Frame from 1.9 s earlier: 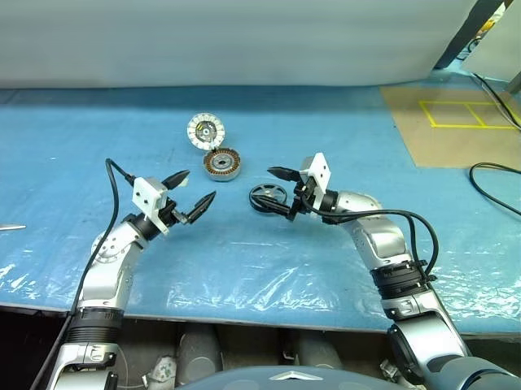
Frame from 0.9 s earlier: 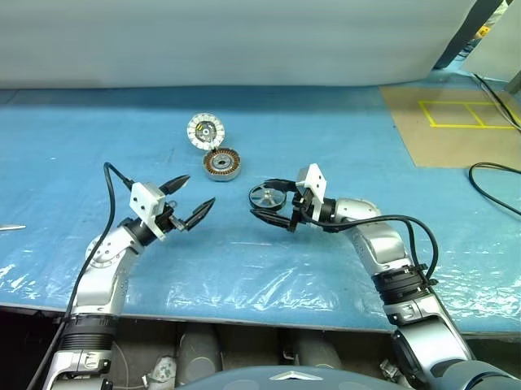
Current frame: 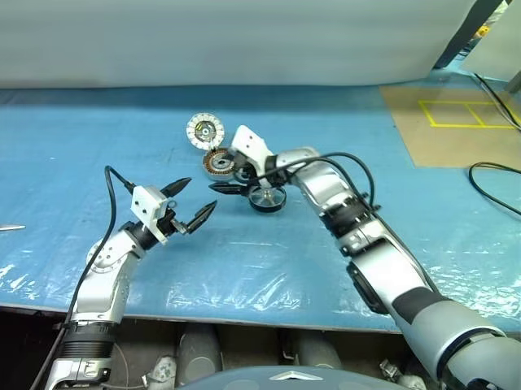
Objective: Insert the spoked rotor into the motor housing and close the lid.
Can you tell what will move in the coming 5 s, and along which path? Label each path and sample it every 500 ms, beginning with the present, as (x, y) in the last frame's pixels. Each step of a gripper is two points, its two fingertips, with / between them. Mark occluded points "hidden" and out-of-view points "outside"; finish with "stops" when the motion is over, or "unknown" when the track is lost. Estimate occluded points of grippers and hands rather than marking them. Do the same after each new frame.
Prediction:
motor housing with copper coils: (221, 164) (221, 164) (221, 164) (221, 167) (222, 169) (217, 177) (209, 205) (207, 222) (210, 221) (214, 220) (216, 220)
round lid with circuit board: (205, 131) (205, 131) (205, 131) (208, 133) (211, 133) (203, 140) (186, 170) (182, 186) (192, 183) (202, 180) (206, 179)
left gripper: (191, 178)/(217, 201) (182, 191)/(209, 212) (180, 190)/(208, 211) (180, 190)/(208, 210) (180, 190)/(208, 210) (177, 191)/(206, 214) (176, 199)/(205, 224) (172, 207)/(201, 232) (170, 207)/(199, 231) (167, 207)/(196, 230) (162, 202)/(192, 223)
right gripper: (222, 157)/(208, 186) (217, 159)/(210, 192) (216, 159)/(207, 192) (217, 160)/(208, 193) (219, 163)/(212, 193) (215, 173)/(212, 194) (209, 201)/(208, 219) (209, 216)/(207, 237) (211, 213)/(206, 240) (214, 211)/(206, 243) (220, 195)/(209, 229)

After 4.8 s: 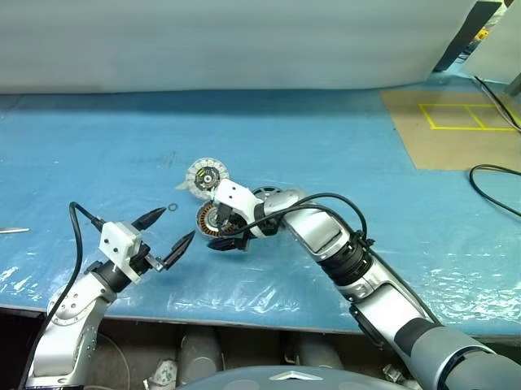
small dark washer: (171, 206) (171, 206) (171, 206) (171, 206) (171, 206) (173, 204) (174, 201) (188, 201) (207, 209) (215, 213) (217, 212)
left gripper: (166, 207)/(195, 231) (157, 195)/(187, 212) (149, 195)/(182, 206) (149, 203)/(182, 209) (155, 200)/(183, 205) (162, 199)/(182, 203) (169, 198)/(180, 201) (185, 197)/(193, 203) (203, 204)/(211, 212) (211, 208)/(220, 216) (214, 207)/(223, 215)
right gripper: (216, 209)/(207, 245) (227, 175)/(213, 206) (237, 154)/(220, 181) (244, 154)/(226, 180) (248, 157)/(231, 183) (257, 160)/(240, 186) (265, 163)/(249, 190) (270, 190)/(259, 221) (272, 202)/(262, 234) stops

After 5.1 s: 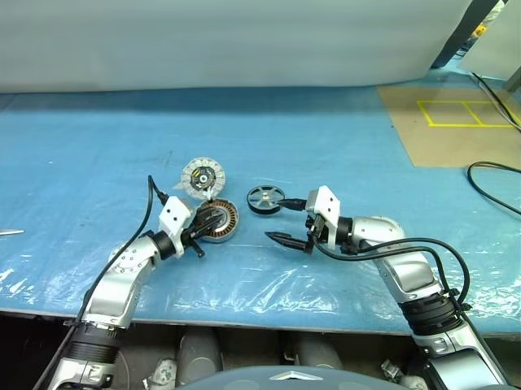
left gripper: (214, 207)/(223, 215) (214, 210)/(221, 216) (205, 198)/(216, 205) (211, 197)/(218, 201) (217, 206)/(219, 208) (214, 213)/(216, 216) (214, 211)/(217, 214) (220, 210)/(222, 213) (207, 208)/(209, 210) (209, 211)/(212, 213) (212, 214)/(214, 216)
right gripper: (276, 202)/(265, 233) (274, 203)/(264, 235) (274, 205)/(264, 237) (275, 206)/(263, 237) (273, 205)/(262, 236) (272, 202)/(261, 233) (270, 201)/(259, 232) (269, 198)/(258, 229) (268, 189)/(256, 219) (269, 183)/(260, 210) (269, 178)/(265, 202)

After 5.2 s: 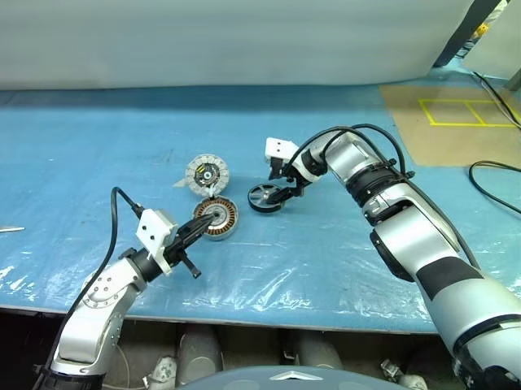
spoked rotor: (266, 200) (262, 198) (258, 195) (247, 189) (212, 202) (212, 207) (215, 209) (214, 213) stops
left gripper: (212, 214)/(215, 217) (206, 215)/(209, 218) (200, 216)/(202, 219) (192, 222)/(195, 224) (193, 219)/(195, 221) (195, 217)/(197, 219) stops
right gripper: (269, 178)/(265, 202) (265, 179)/(262, 199) (261, 181)/(258, 196) (247, 180)/(245, 192) (217, 192)/(215, 204) (215, 199)/(212, 211) (218, 200)/(215, 213) (219, 196)/(216, 219) (203, 186)/(200, 194) (209, 200)/(207, 203) (212, 208)/(211, 211)

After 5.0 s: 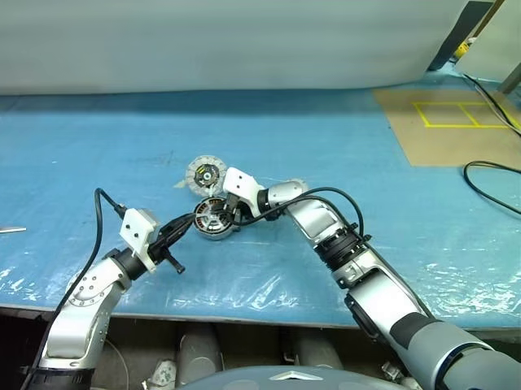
round lid with circuit board: (204, 175) (204, 175) (204, 175) (204, 175) (203, 175) (192, 197) (190, 211) stops
left gripper: (195, 213)/(196, 215) (191, 208)/(194, 210) (190, 210)/(192, 212) (190, 210)/(192, 212) (188, 211)/(190, 214) (183, 210)/(186, 212) (167, 205)/(169, 207) (163, 218)/(166, 221) (166, 226)/(168, 229) (169, 232)/(172, 235) (173, 238)/(175, 241)
right gripper: (212, 208)/(211, 211) (209, 177)/(208, 180) (247, 156)/(245, 159) (228, 173)/(227, 176) (218, 176)/(217, 180) (199, 181)/(197, 184) (204, 206)/(202, 209) (186, 181)/(178, 195) (183, 182)/(173, 206) (183, 188)/(174, 213) (184, 194)/(176, 220)

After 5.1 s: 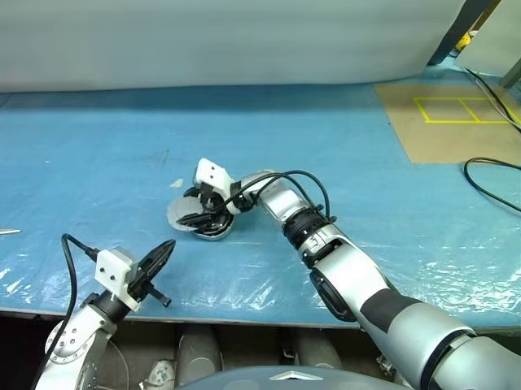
round lid with circuit board: (189, 214) (209, 214) (210, 217) (214, 220) (215, 223) (216, 221) stops
left gripper: (173, 240)/(176, 242) (186, 238)/(189, 241) (187, 231)/(190, 233) (187, 232)/(190, 235) (187, 236)/(190, 238) (189, 239)/(192, 241) (193, 236)/(195, 238) (197, 231)/(199, 234) (199, 228)/(202, 231) (206, 224)/(208, 227) (206, 224)/(208, 227)
right gripper: (184, 195)/(176, 222) (202, 196)/(198, 224) (203, 199)/(197, 227) (205, 201)/(202, 230) (206, 204)/(204, 233) (207, 203)/(206, 232) (208, 203)/(207, 231) (209, 203)/(208, 232) (210, 203)/(208, 233) stops

